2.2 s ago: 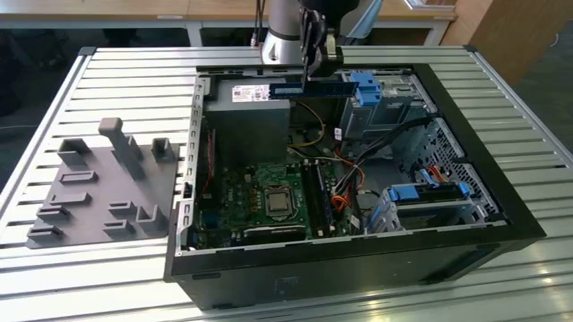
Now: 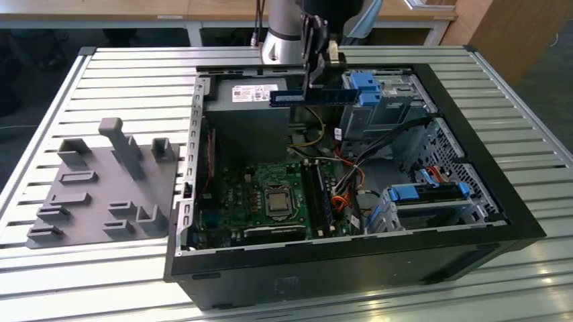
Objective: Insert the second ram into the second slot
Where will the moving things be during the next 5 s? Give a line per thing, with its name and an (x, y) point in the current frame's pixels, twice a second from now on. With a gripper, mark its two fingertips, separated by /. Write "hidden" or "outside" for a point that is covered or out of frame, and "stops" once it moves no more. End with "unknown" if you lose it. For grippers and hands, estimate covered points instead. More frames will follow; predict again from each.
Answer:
blue RAM stick: (314, 98) (315, 100) (316, 102) (317, 104) (317, 106) (317, 107) (316, 107) (316, 109) (315, 110) stops
gripper: (309, 105)/(310, 107) (310, 108)/(310, 110) (310, 110)/(311, 112) (311, 113)/(312, 115) (311, 115)/(312, 117) (312, 116)/(312, 117) (311, 116)/(311, 118) (311, 117)/(311, 119) (310, 118)/(310, 120) stops

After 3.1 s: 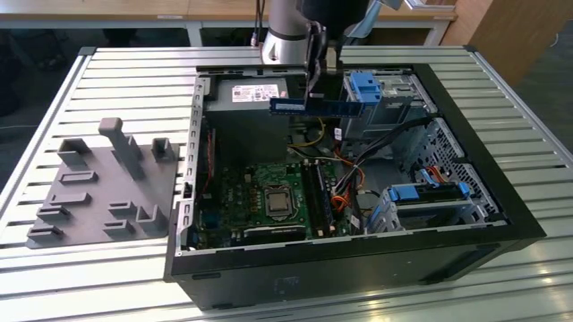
blue RAM stick: (316, 107) (316, 109) (315, 111) (315, 112) (314, 114) (314, 116) (313, 119) (314, 124) (316, 132) (316, 136) (314, 140)
gripper: (311, 116)/(311, 118) (311, 117)/(311, 119) (310, 118)/(310, 120) (309, 120)/(309, 122) (309, 121)/(308, 123) (308, 123)/(307, 125) (308, 124)/(307, 126) (309, 132)/(308, 134) (311, 140)/(310, 142) (310, 143)/(309, 144) (309, 145)/(308, 146)

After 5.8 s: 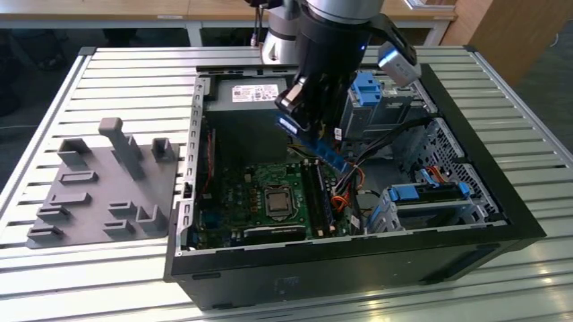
blue RAM stick: (312, 143) (311, 146) (310, 148) (309, 150) (308, 153) (308, 155) (307, 157) (306, 158) (305, 160) (306, 163) (308, 166)
gripper: (308, 148)/(306, 149) (308, 150)/(306, 151) (307, 151)/(305, 152) (307, 152)/(305, 153) (307, 153)/(304, 154) (306, 154)/(304, 155) (306, 155)/(304, 156) (307, 156)/(304, 156) (307, 158)/(304, 158) (308, 161)/(305, 161) (310, 165)/(308, 165)

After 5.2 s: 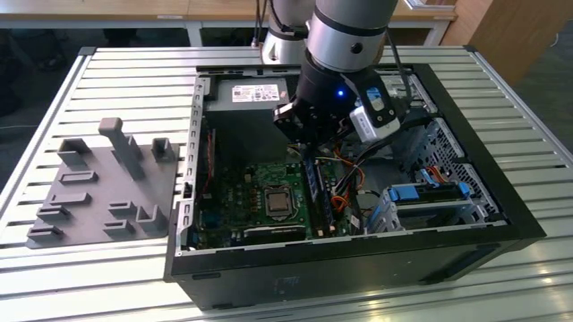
blue RAM stick: (309, 167) (310, 169) (312, 171) (311, 173) (310, 176) (311, 178) (312, 179) (311, 182) stops
gripper: (312, 166)/(309, 166) (315, 168)/(313, 168) (315, 168)/(313, 168) (315, 171)/(312, 171) (314, 174)/(312, 174) (315, 176)/(312, 176) (318, 177)/(315, 177) (317, 180)/(315, 180) (317, 183)/(315, 183) stops

